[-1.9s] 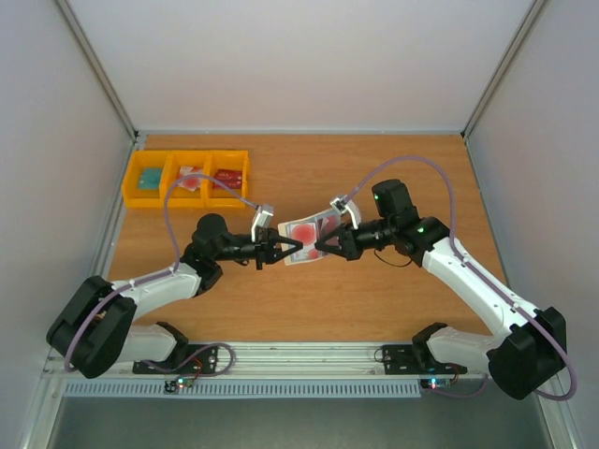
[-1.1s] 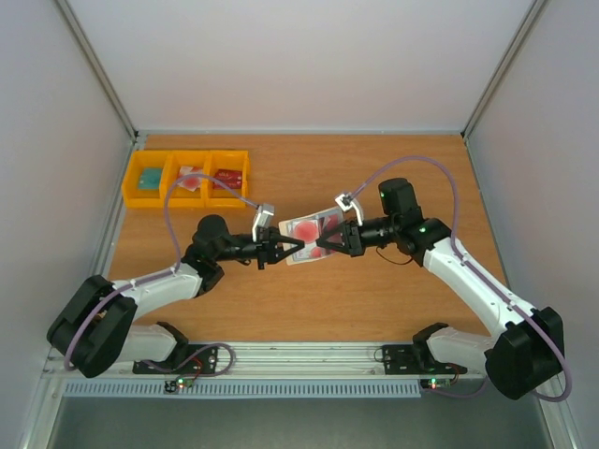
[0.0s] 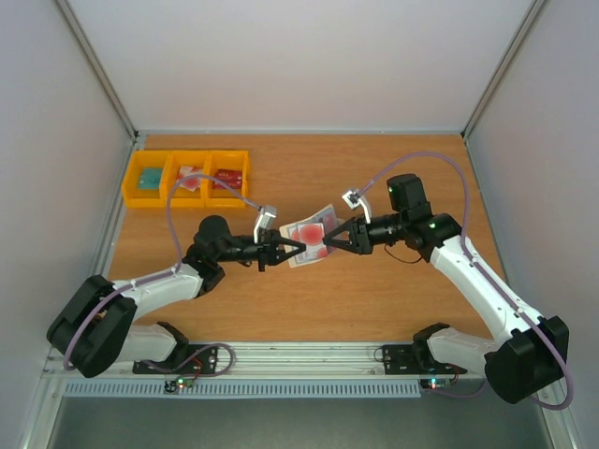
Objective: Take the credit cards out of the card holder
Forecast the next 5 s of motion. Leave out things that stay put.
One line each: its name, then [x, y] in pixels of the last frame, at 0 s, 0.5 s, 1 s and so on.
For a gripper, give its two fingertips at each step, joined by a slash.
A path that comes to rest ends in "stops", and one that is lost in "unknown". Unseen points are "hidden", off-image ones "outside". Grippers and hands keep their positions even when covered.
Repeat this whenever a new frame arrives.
card holder with clear sleeves: [311, 238] [311, 238] [311, 239] [313, 241] [313, 240] [313, 240] [310, 240] [308, 239] [308, 240] [302, 245] [290, 253]
white card with red circles: [313, 241] [312, 242] [311, 243] [316, 245] [319, 243] [319, 243] [320, 241] [320, 238] [319, 238] [322, 238] [328, 238]
white card with red circles: hidden hidden hidden hidden [304, 245] [304, 245] [303, 245] [301, 244] [301, 243] [294, 247] [280, 255]
robot's left gripper: [304, 245]/[304, 245] [304, 244]/[304, 245] [304, 247]/[304, 247] [306, 247]/[306, 249] [305, 246]/[305, 247] [304, 246]/[304, 247] [303, 246]/[303, 247] [302, 246]/[302, 247] [301, 244]/[302, 245] [300, 244]/[300, 245] [291, 243]/[292, 244]
robot's right gripper: [324, 241]/[325, 238] [320, 237]/[320, 233] [321, 239]/[321, 239] [327, 240]/[327, 240] [329, 240]/[330, 238] [328, 238]/[328, 238] [332, 239]/[333, 237] [329, 240]/[330, 237] [329, 244]/[330, 242] [333, 245]/[333, 245] [341, 242]/[341, 242]

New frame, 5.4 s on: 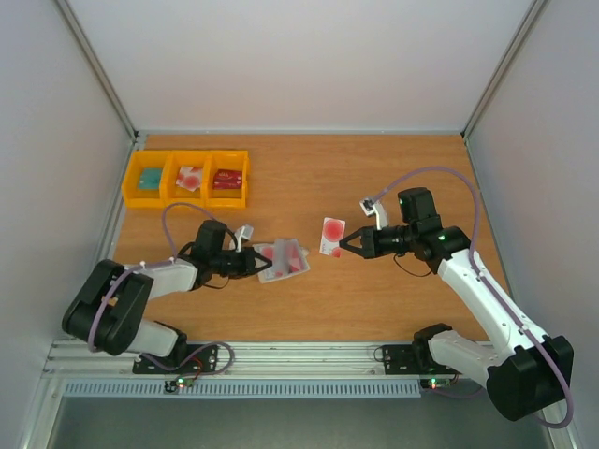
white card with red circles: [332, 238] [328, 233] [307, 237] [284, 248] [254, 229] [195, 181] [163, 155] [183, 170] [191, 176] stops
robot's left gripper: [270, 264]/[271, 263] [237, 266]/[258, 258] [249, 222]/[259, 224] [274, 245]/[271, 256] [272, 234]/[272, 234] [175, 181]/[175, 181] [151, 149]/[151, 149] [175, 164]/[175, 164] [188, 169]/[188, 168] [177, 173]/[193, 148] [162, 170]/[185, 147]
robot's right gripper: [342, 243]/[342, 243] [339, 242]/[339, 241] [319, 237]/[319, 236] [294, 251]/[294, 251] [293, 250]/[294, 238] [309, 230]/[318, 214] [313, 221]/[325, 204] [317, 219]/[331, 202] [317, 221]/[330, 204] [318, 223]/[333, 208] [314, 246]/[329, 233]

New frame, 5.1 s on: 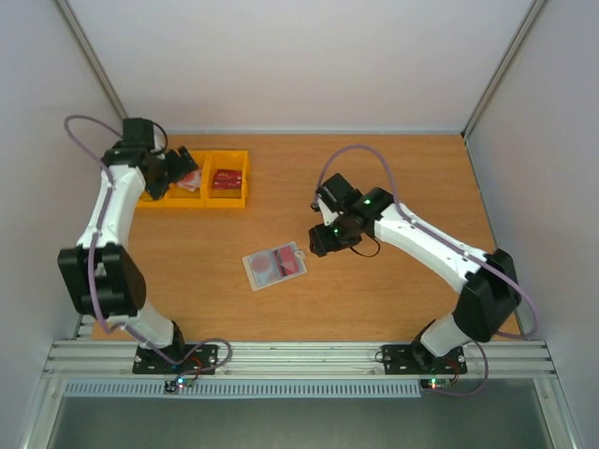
card holder with clear sleeves: [274, 266] [274, 266] [274, 266] [276, 266] [286, 266] [305, 268] [320, 270] [328, 270] [329, 267] stops
white card with red circles: [263, 268] [263, 268] [263, 268] [264, 268] [274, 269] [293, 270] [308, 271] [317, 269] [318, 266] stops
robot's left gripper: [169, 187]/[197, 166] [203, 264]/[233, 251] [232, 266]/[256, 250] [239, 260]/[261, 244] [254, 258]/[269, 245] [277, 261]/[291, 251] [297, 259]/[308, 251] [315, 256]/[316, 255] [311, 253]/[312, 253] [309, 256]/[309, 256] [313, 252]/[313, 252]
robot's right gripper: [314, 252]/[330, 238] [295, 260]/[316, 234] [292, 248]/[312, 221] [293, 258]/[314, 232] [318, 265]/[340, 254] [327, 267]/[347, 259] [329, 265]/[348, 257] [330, 264]/[347, 257] [338, 257]/[358, 248] [313, 252]/[323, 242] [329, 262]/[346, 254]

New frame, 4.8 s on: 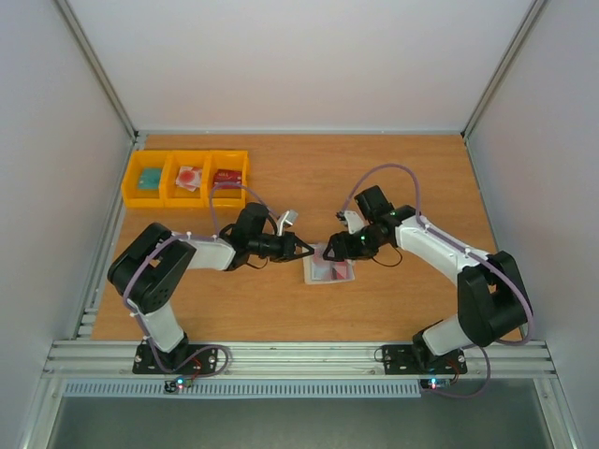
robot's right gripper: [327, 260]/[342, 251] [322, 258]/[331, 252] [326, 256]/[328, 254] [330, 259]/[330, 258] [353, 253]/[354, 253] [373, 246]/[384, 243] [335, 266]/[340, 262] [334, 264]/[335, 263] [336, 265]/[336, 265] [329, 261]/[329, 261] [331, 247]/[331, 247]

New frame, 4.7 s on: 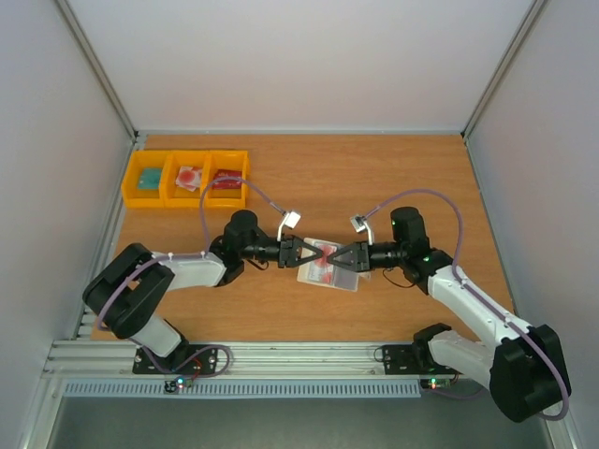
card holder with clear sleeves: [330, 265] [327, 253] [322, 254] [315, 252] [308, 249] [295, 250] [280, 259] stops
white card with red circles: [321, 264] [324, 254] [324, 255] [331, 253] [342, 250] [350, 247] [339, 241] [317, 235] [290, 239] [287, 247] [265, 226]
robot's left gripper: [321, 252]/[322, 254] [320, 258]/[320, 259] [319, 259]/[319, 260] [317, 259]/[317, 259] [316, 260]/[317, 260] [283, 247]/[284, 247] [256, 264]/[270, 252] [222, 240]/[238, 228] [273, 237]/[269, 254] [277, 243]/[276, 246] [265, 221]/[265, 221]
robot's right gripper: [328, 258]/[328, 258] [332, 248]/[332, 248] [328, 255]/[330, 252] [330, 256]/[330, 255] [336, 257]/[336, 257] [356, 249]/[356, 249] [350, 249]/[350, 249] [324, 236]/[324, 236] [295, 237]/[295, 236] [293, 251]/[293, 250] [302, 236]/[306, 219]

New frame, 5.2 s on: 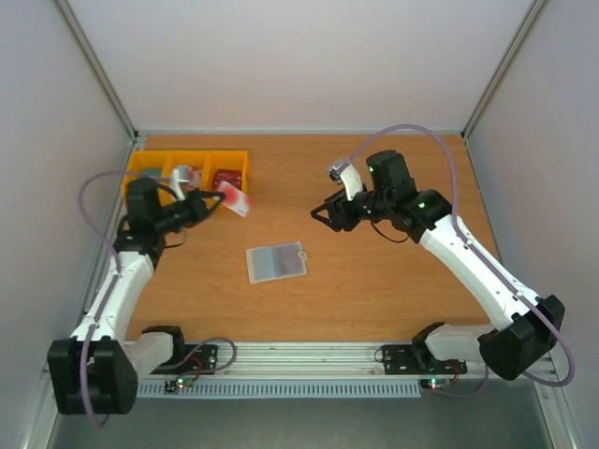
white card with red circles: [235, 198] [164, 168] [183, 159] [187, 171] [187, 178] stops
robot's left gripper: [223, 195]/[223, 195] [148, 161]/[148, 161] [173, 155]/[173, 155] [184, 171]/[184, 171] [174, 178]/[194, 156] [154, 155]/[176, 131] [200, 237]/[230, 226] [227, 264]/[258, 258] [224, 252]/[255, 252] [231, 265]/[256, 259] [233, 264]/[258, 255]
robot's right gripper: [315, 217]/[324, 199] [319, 218]/[330, 199] [313, 204]/[327, 185] [310, 208]/[324, 189] [309, 216]/[322, 197] [314, 236]/[330, 219] [301, 253]/[316, 233] [297, 252]/[314, 232] [293, 253]/[311, 242] [293, 257]/[304, 252] [295, 261]/[307, 254]

